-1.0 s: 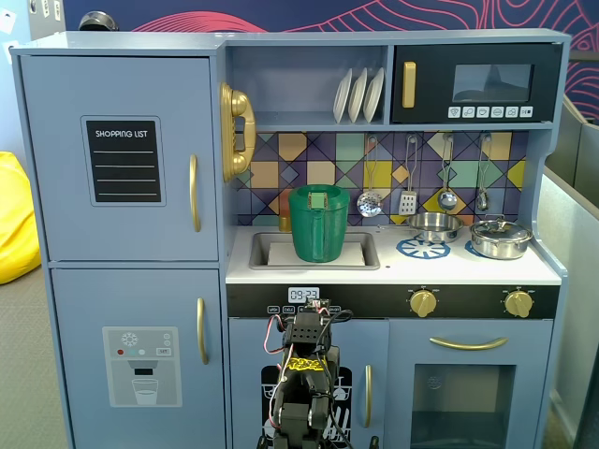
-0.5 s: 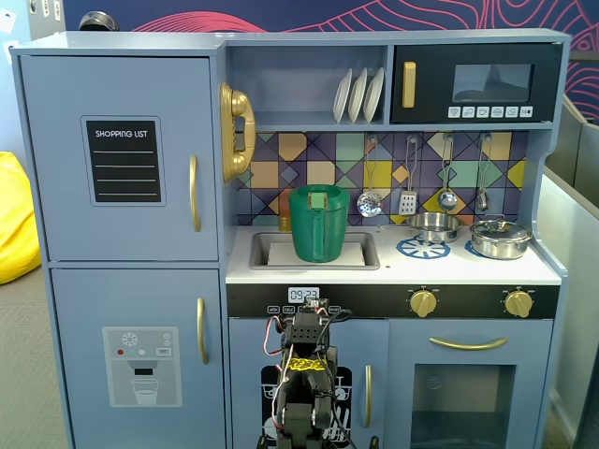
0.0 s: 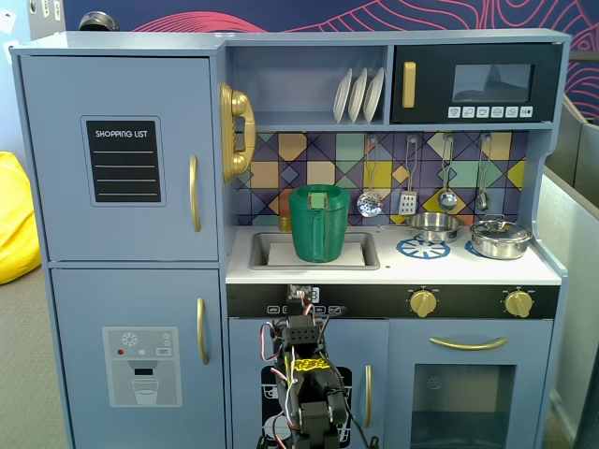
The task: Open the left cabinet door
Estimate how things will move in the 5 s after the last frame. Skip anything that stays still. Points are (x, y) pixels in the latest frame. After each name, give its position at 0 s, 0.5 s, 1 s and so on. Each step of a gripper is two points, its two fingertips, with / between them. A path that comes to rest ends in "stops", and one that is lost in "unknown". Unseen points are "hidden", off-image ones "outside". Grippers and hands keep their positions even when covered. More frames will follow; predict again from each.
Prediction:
blue cabinet door with shopping list: (124, 159) (124, 159) (124, 159) (123, 159) (122, 161) (121, 163) (120, 165) (119, 165) (119, 166) (118, 166) (112, 169)
gripper: (300, 369)/(297, 369) (278, 315)/(274, 315) (251, 252)/(246, 253) (220, 228)/(213, 230) (206, 202)/(199, 204) (190, 197)/(183, 200) (170, 206)/(164, 210) (187, 198)/(182, 202) (222, 193)/(217, 195) (228, 193)/(223, 195) (200, 196)/(195, 198)

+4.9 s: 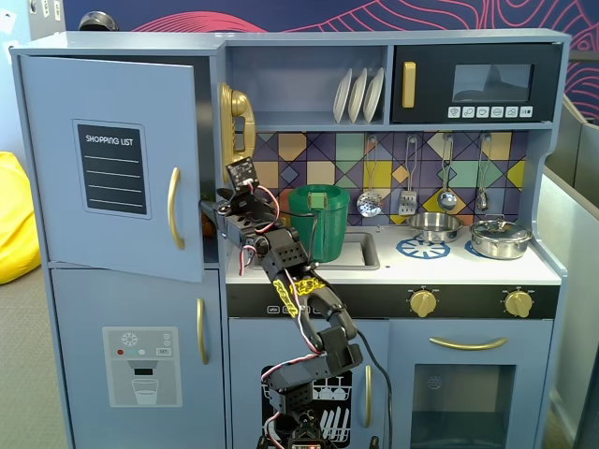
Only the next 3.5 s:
blue cabinet door with shopping list: (116, 167) (97, 175) stops
gripper: (206, 193)/(202, 195) (174, 201)/(170, 204) (186, 212)/(182, 215) (255, 256)/(252, 256) (291, 321)/(287, 321) (306, 379)/(303, 379) (312, 395)/(310, 395) (320, 403)/(319, 403)

